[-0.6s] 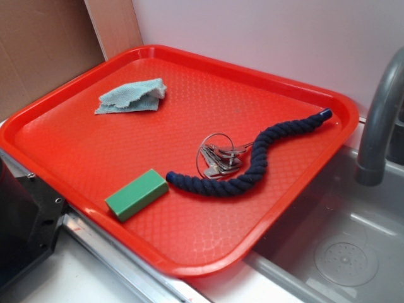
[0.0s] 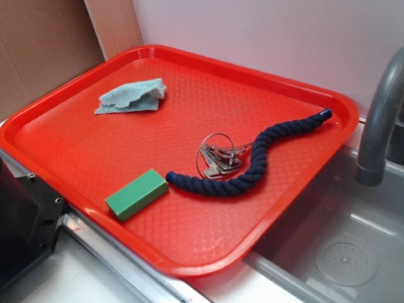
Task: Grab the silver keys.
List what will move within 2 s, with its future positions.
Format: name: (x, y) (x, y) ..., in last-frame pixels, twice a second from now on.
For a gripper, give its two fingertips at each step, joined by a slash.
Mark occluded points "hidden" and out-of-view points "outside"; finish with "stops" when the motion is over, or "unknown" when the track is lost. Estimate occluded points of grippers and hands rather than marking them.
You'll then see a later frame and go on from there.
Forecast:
robot's right gripper: outside (82, 38)/(116, 38) (178, 111)/(210, 121) (206, 155)/(236, 173) (218, 168)/(238, 181)

